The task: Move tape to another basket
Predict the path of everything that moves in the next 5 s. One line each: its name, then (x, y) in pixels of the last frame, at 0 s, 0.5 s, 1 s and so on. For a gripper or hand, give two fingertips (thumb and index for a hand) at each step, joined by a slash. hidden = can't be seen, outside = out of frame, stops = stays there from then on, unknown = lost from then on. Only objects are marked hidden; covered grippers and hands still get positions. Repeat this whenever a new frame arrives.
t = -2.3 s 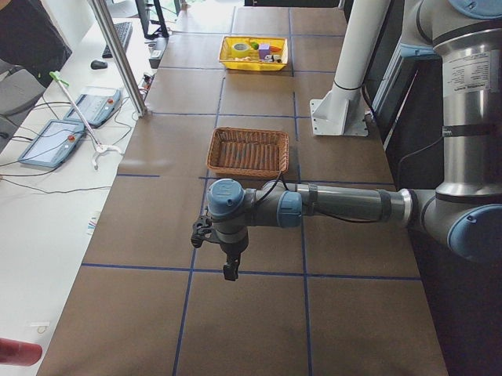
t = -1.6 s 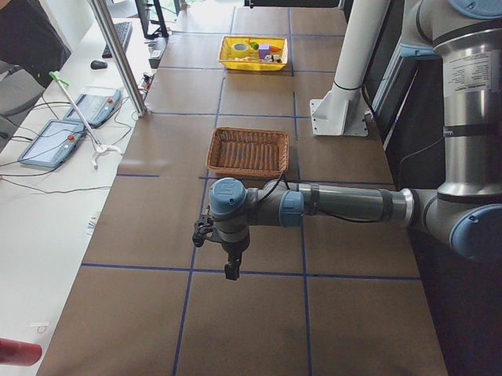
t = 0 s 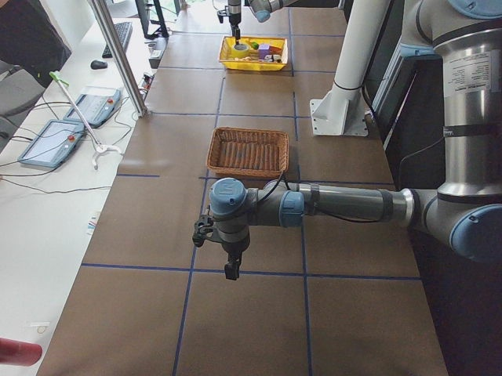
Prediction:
yellow tape roll: (240, 51) (240, 51) (238, 49) (236, 46) (233, 43) (230, 47) (227, 50) (234, 49) (251, 44) (266, 38) (278, 32)
robot's left gripper: (236, 275)/(243, 249) (236, 276)/(243, 249) (236, 275)/(243, 249) (236, 275)/(243, 248) (224, 265)/(234, 239) (197, 236)/(214, 215) (206, 197)/(216, 176) (220, 150)/(228, 128) (232, 107)/(237, 85) (250, 61)/(249, 37) (267, 42)/(265, 17)
robot's right gripper: (236, 45)/(233, 37) (238, 51)/(234, 44) (238, 51)/(236, 48) (234, 45)/(233, 44) (226, 40)/(226, 38) (221, 45)/(221, 44) (222, 55)/(222, 55) (229, 55)/(230, 56) (247, 52)/(247, 54) (263, 49)/(262, 51) (274, 42)/(272, 46)

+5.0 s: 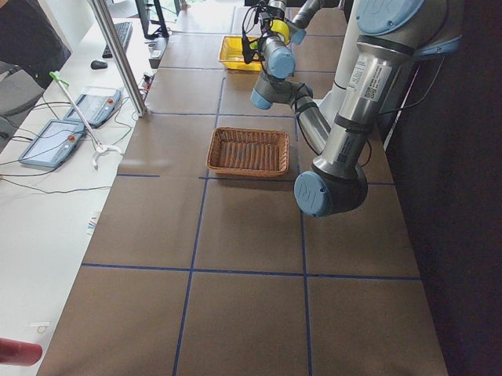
yellow tape roll: (278, 32) (280, 29) (281, 27) (281, 26) (282, 26) (282, 25) (283, 25) (280, 25) (276, 24) (268, 33) (257, 51)
robot's left gripper: (266, 42)/(264, 18) (275, 35)/(272, 11) (278, 32)/(274, 9) (281, 29)/(276, 6) (283, 25)/(278, 4) (282, 20)/(279, 8) (281, 17)/(280, 12) (281, 14)/(280, 10) (279, 13)/(278, 8) (271, 17)/(270, 12) (256, 32)/(255, 28)
robot's right gripper: (273, 42)/(272, 46) (275, 41)/(274, 44) (277, 40)/(276, 44) (278, 41)/(277, 45) (279, 41)/(278, 45) (280, 40)/(278, 44) (281, 35)/(278, 46) (281, 28)/(275, 48) (274, 28)/(269, 46) (258, 28)/(255, 42) (238, 24)/(240, 33)

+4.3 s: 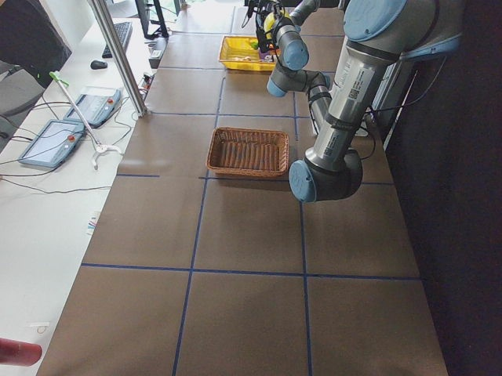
yellow tape roll: (274, 23) (263, 42) (252, 61) (242, 80) (237, 104) (240, 123) (246, 139) (251, 152) (251, 152) (250, 152) hidden
robot's left gripper: (275, 14)/(274, 9) (263, 24)/(263, 19) (251, 44)/(250, 39) (241, 73)/(241, 69) (236, 102)/(236, 98) (238, 129)/(238, 126) (248, 140)/(248, 137) (250, 145)/(251, 141) (243, 145)/(247, 131) (214, 161)/(224, 147) (193, 216)/(206, 195)
robot's right gripper: (266, 27)/(262, 44) (247, 26)/(247, 37) (231, 26)/(234, 31) (228, 33)/(230, 32) (234, 31)/(233, 24) (243, 19)/(239, 11) (244, 18)/(240, 10) (244, 18)/(240, 10) (244, 18)/(240, 9) (244, 10)/(240, 3) outside

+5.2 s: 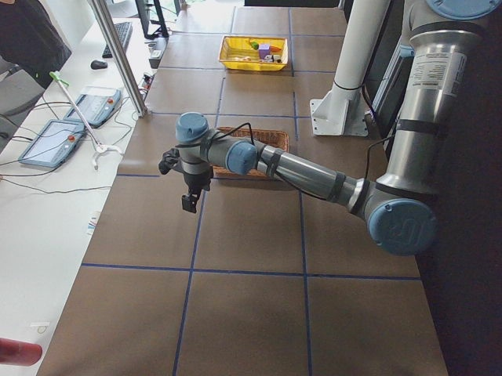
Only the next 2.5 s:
human hand: outside outside outside outside (62, 35)/(63, 42) (60, 68)/(56, 76)
robot's left gripper: (194, 244)/(205, 220) (217, 283)/(225, 254) (227, 289)/(234, 260) (224, 282)/(232, 254) stops

